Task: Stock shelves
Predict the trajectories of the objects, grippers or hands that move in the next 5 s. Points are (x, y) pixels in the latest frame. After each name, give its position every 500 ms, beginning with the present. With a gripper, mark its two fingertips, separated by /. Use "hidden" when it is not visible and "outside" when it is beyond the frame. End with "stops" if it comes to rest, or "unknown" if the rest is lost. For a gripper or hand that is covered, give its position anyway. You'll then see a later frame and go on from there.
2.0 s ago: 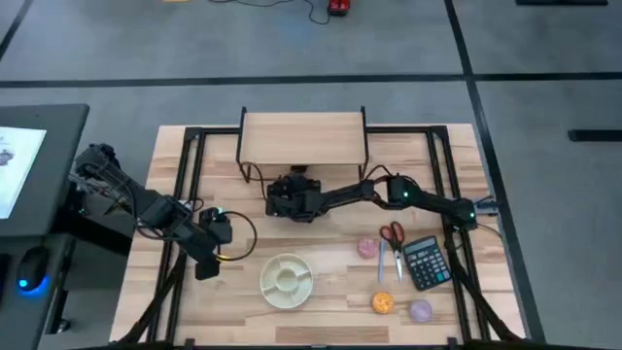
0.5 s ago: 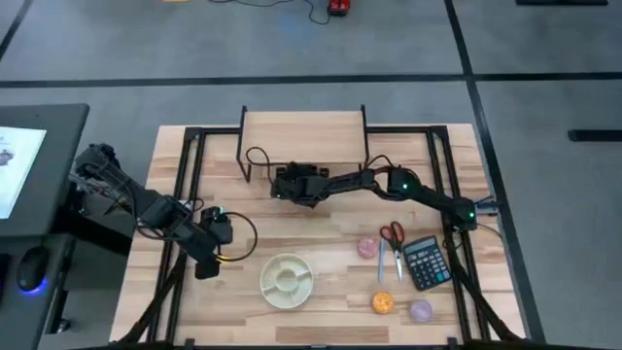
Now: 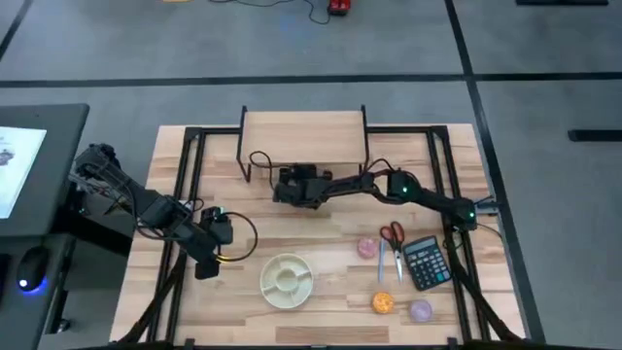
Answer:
wooden shelf with black legs: (302, 139) (303, 139) (303, 139) (306, 146) (312, 164) (318, 182) (319, 189) (313, 179) (307, 181) (302, 184) (302, 184)
round cream desk organizer: (287, 281) (287, 281) (287, 281) (287, 281) (287, 283) (287, 284) (282, 283) (267, 277) stops
left gripper: (214, 245)/(223, 218) (214, 245)/(223, 218) (215, 245)/(223, 217) (216, 244)/(222, 217) (216, 244)/(222, 216) (216, 243)/(222, 216) (214, 242)/(220, 214) (208, 238)/(216, 211) (205, 236)/(213, 208) (203, 234)/(211, 206) (203, 233)/(208, 204)
right gripper: (298, 159)/(308, 159) (301, 182)/(310, 182) (304, 185)/(314, 185) (318, 179)/(329, 177) (332, 167)/(346, 165) (347, 156)/(362, 152) (356, 149)/(372, 145) (356, 149)/(373, 146) (349, 146)/(367, 145) (342, 140)/(362, 138) (324, 142)/(340, 141)

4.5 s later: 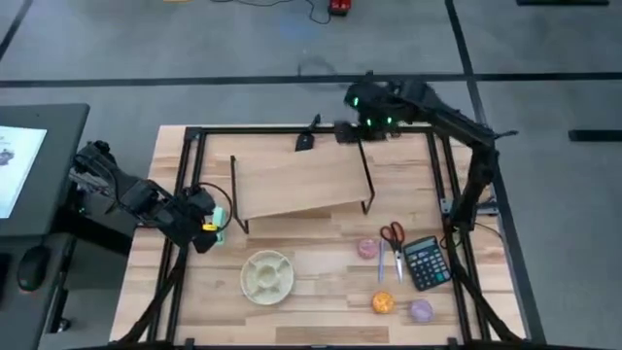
right gripper: (342, 140)/(362, 138) (324, 142)/(340, 141) (306, 145)/(319, 144) (297, 147)/(309, 146) (296, 147)/(308, 146) (301, 141)/(311, 142) (302, 139)/(313, 141) (298, 145)/(312, 145) (304, 144)/(317, 144) stops

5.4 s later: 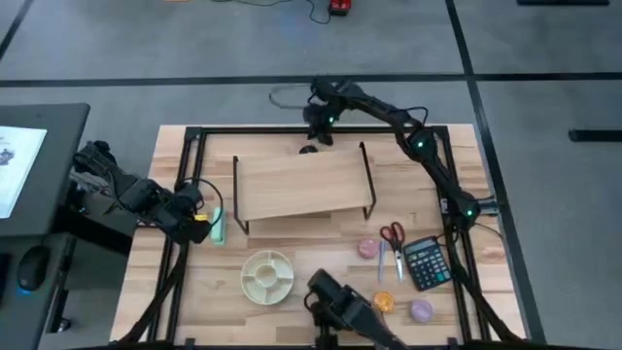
wooden shelf with black legs: (303, 187) (303, 187) (303, 187) (303, 187) (307, 153) (309, 147) (310, 142) stops
right gripper: (311, 139)/(328, 144) (317, 121)/(343, 130) (304, 214)/(333, 223) (287, 220)/(301, 220) (290, 184)/(303, 185) (295, 187)/(308, 188) (300, 191)/(313, 192) (322, 201)/(334, 199) (327, 206)/(342, 204) (324, 186)/(345, 186) (319, 177)/(340, 178)

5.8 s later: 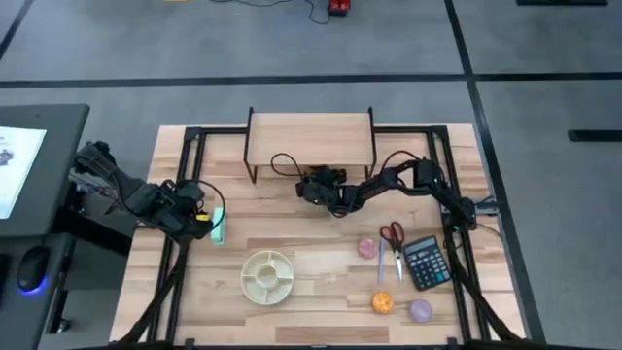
right gripper: (311, 161)/(331, 163) (312, 158)/(333, 160) (312, 154)/(332, 156) (310, 155)/(331, 157) (309, 158)/(329, 160) (308, 161)/(328, 162) (308, 157)/(328, 158) (307, 153)/(328, 154) (308, 152)/(328, 153) (308, 159)/(327, 160) (306, 177)/(325, 182)

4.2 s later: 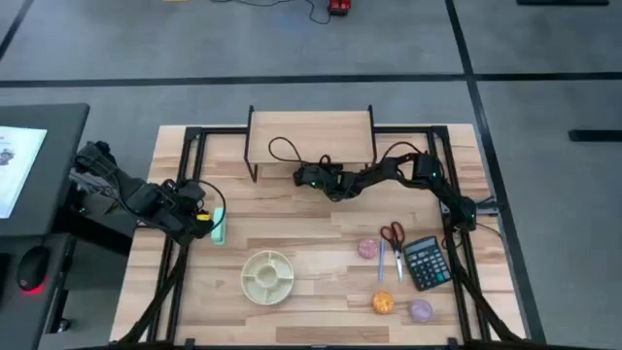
black computer mouse: hidden hidden hidden hidden hidden hidden hidden (308, 203) (313, 208) (322, 210) hidden
right gripper: (308, 152)/(328, 153) (308, 164)/(327, 164) (305, 186)/(324, 193) (305, 194)/(323, 194) (304, 201)/(321, 195) (302, 201)/(320, 197) (301, 201)/(318, 198) (298, 207)/(318, 199) (303, 211)/(323, 204) (312, 213)/(332, 206) (326, 271)/(343, 260)

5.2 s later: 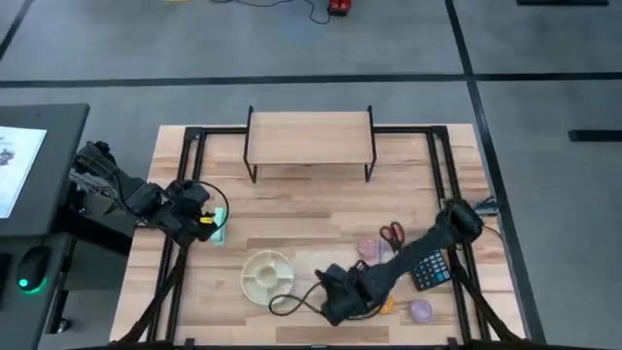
left gripper: (204, 229)/(206, 202) (206, 232)/(209, 205) (207, 232)/(209, 205) (214, 229)/(214, 206) (217, 206)/(215, 193) (210, 190)/(210, 180) (210, 182)/(210, 174) (211, 175)/(211, 170) (212, 180)/(212, 176) (214, 202)/(213, 199) (215, 216)/(214, 212)
right gripper: (332, 299)/(348, 286) (340, 306)/(354, 291) (339, 301)/(355, 287) (344, 284)/(362, 275) (385, 217)/(397, 206) (415, 185)/(420, 170) (425, 185)/(426, 171) (426, 188)/(426, 176) (429, 188)/(429, 178) (436, 183)/(436, 175) (440, 181)/(440, 173)

